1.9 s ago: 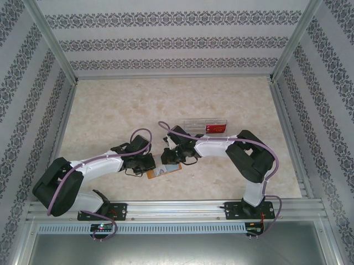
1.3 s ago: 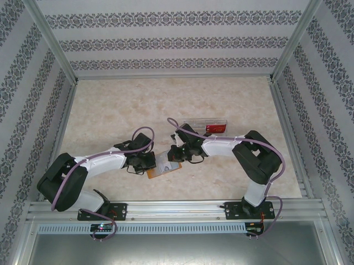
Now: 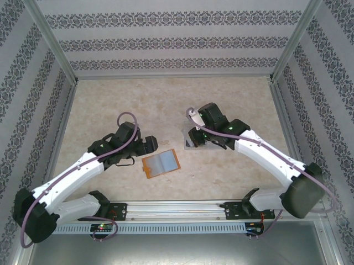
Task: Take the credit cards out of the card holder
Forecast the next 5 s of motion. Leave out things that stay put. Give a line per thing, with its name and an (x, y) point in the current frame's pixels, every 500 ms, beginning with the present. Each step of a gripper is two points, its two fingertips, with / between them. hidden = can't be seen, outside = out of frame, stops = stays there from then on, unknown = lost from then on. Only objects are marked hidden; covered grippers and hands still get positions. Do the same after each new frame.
robot's left gripper: (136, 149)/(154, 144) (126, 145)/(145, 140) (124, 147)/(143, 142) (124, 149)/(142, 144) stops
robot's right gripper: (191, 135)/(191, 135) (207, 140)/(207, 139) (215, 142)/(215, 141) (217, 142)/(217, 142) (214, 140)/(214, 139) (215, 139)/(215, 139) (214, 139)/(214, 138) (216, 140)/(216, 139) (215, 141)/(215, 141) (214, 146)/(214, 145) (215, 143)/(215, 142)

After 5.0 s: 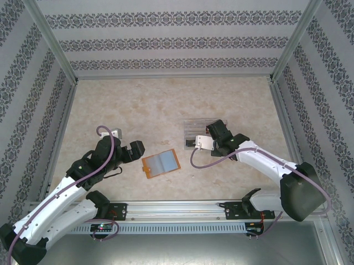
robot's left gripper: (123, 151)/(141, 146) (123, 151)/(141, 146) (126, 152)/(143, 148) (154, 145)/(166, 144) (175, 147)/(186, 148) (173, 145)/(184, 146) (171, 142)/(183, 143) (170, 141)/(181, 142) (170, 141)/(181, 141) (170, 141)/(182, 141) (168, 139)/(183, 139)
robot's right gripper: (215, 143)/(215, 142) (215, 139)/(215, 139) (214, 140)/(214, 140) (219, 140)/(219, 139) (219, 141)/(219, 140) (219, 141)/(219, 140) (215, 143)/(215, 142) (214, 139)/(214, 138) (214, 137)/(214, 136) (214, 141)/(215, 135) (213, 134)/(218, 126)

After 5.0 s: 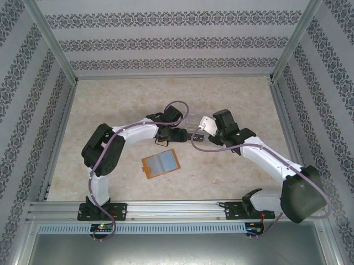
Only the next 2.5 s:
robot's left gripper: (168, 138)/(183, 139) (140, 124)/(161, 123) (86, 138)/(106, 131) (89, 132)/(108, 126) (100, 128)/(119, 125) (104, 126)/(123, 125)
robot's right gripper: (213, 134)/(218, 126) (215, 125)/(235, 119) (246, 126)/(266, 132) (240, 120)/(259, 125) (233, 120)/(252, 122) (231, 119)/(251, 120)

